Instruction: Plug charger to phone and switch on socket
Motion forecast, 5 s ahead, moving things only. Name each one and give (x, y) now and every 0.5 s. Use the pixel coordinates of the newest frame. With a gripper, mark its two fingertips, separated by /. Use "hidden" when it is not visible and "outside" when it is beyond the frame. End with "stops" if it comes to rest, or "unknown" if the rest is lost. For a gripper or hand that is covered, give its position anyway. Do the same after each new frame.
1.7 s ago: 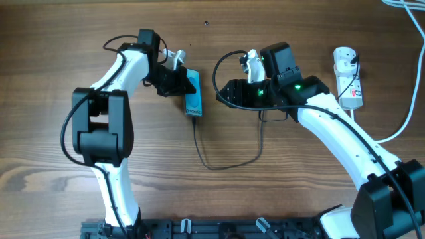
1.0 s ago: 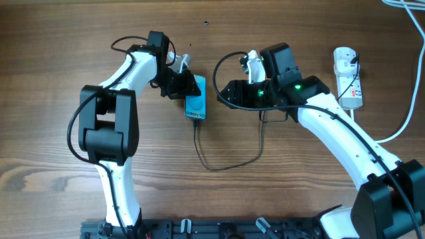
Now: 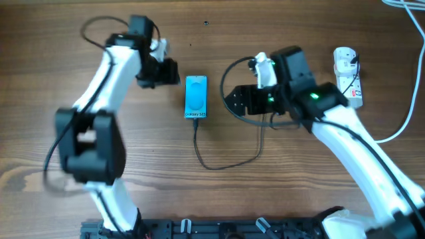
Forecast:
robot's left gripper: (162, 83)/(181, 81) (127, 47)/(165, 48) stops
robot's right gripper: (227, 101)/(249, 99) (267, 128)/(301, 119) (281, 134)/(317, 130) (312, 116)/(350, 113) (316, 113)/(355, 109) (323, 108)/(356, 111) (343, 66)/(379, 80) (394, 61)/(410, 86) (410, 65)/(410, 65) (371, 76)/(372, 76) (361, 71)/(361, 72)

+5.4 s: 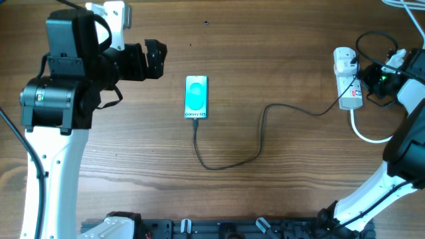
robot's right gripper: (359, 74)/(359, 74) (357, 74)/(357, 75) (356, 75)/(356, 76) (354, 79)/(354, 79) (403, 77)/(403, 77) (358, 104)/(396, 111) (314, 120)/(354, 96) (291, 125)/(328, 108) (288, 131)/(323, 118) stops

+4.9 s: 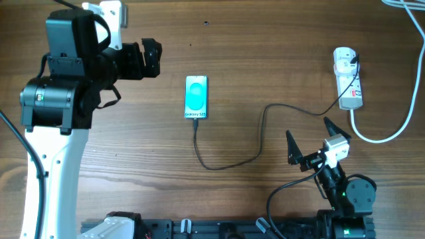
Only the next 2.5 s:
robot's left gripper: (121, 47)/(160, 48) (120, 70)/(159, 75) (125, 116)/(160, 123) (128, 124)/(162, 130) stops

